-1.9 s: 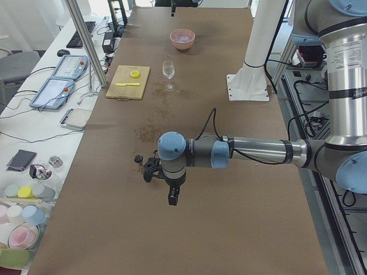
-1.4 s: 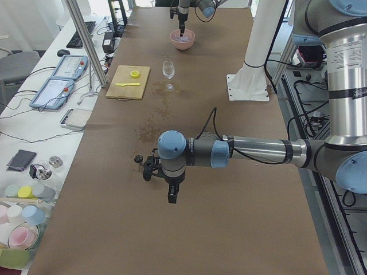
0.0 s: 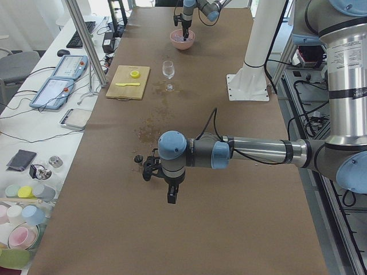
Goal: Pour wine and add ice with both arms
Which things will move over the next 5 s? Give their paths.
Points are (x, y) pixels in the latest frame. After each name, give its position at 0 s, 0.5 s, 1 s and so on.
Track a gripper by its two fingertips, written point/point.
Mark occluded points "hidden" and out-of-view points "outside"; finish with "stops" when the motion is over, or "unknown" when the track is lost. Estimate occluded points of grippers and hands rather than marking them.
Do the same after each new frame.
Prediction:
clear ice cube: (184, 40) (184, 40) (184, 40) (183, 40) (183, 39) (182, 39) (175, 35) (170, 34) (168, 42) (165, 58) (166, 60)
robot's right gripper: (185, 41)/(184, 38) (185, 41)/(184, 38) (184, 41)/(183, 37) (184, 40)/(183, 37) (183, 40)/(183, 37) (182, 39)/(182, 36) (175, 35)/(174, 32) (170, 35)/(170, 32) (170, 45)/(170, 43) (166, 57)/(167, 55) (164, 61)/(165, 58)

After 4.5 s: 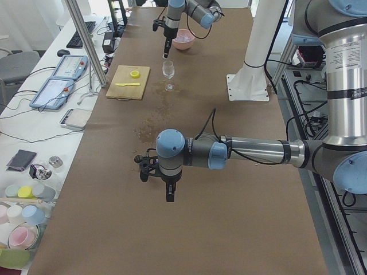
clear ice cube: (165, 58) (166, 60) (168, 61) (170, 63) (170, 63) (170, 64) (169, 70) (169, 74) stops
robot's right gripper: (166, 58)/(167, 55) (164, 61)/(165, 58) (167, 62)/(168, 60) (171, 62)/(172, 59) (171, 62)/(172, 59) (170, 63)/(172, 55) (166, 58)/(168, 50) (160, 34)/(160, 27) (167, 16)/(165, 9) (178, 10)/(176, 3) (182, 9)/(181, 2)

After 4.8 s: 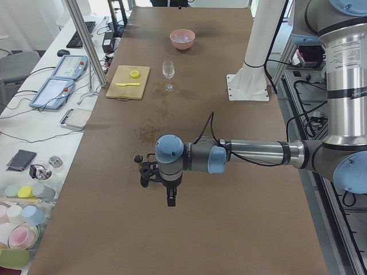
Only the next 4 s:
robot's left gripper: (172, 202)/(173, 181) (172, 202)/(173, 181) (172, 202)/(173, 181) (172, 202)/(173, 181) (174, 205)/(174, 185) (175, 210)/(175, 189) (173, 208)/(173, 187) stops
robot's right gripper: (181, 10)/(179, 3) (185, 6)/outside stops

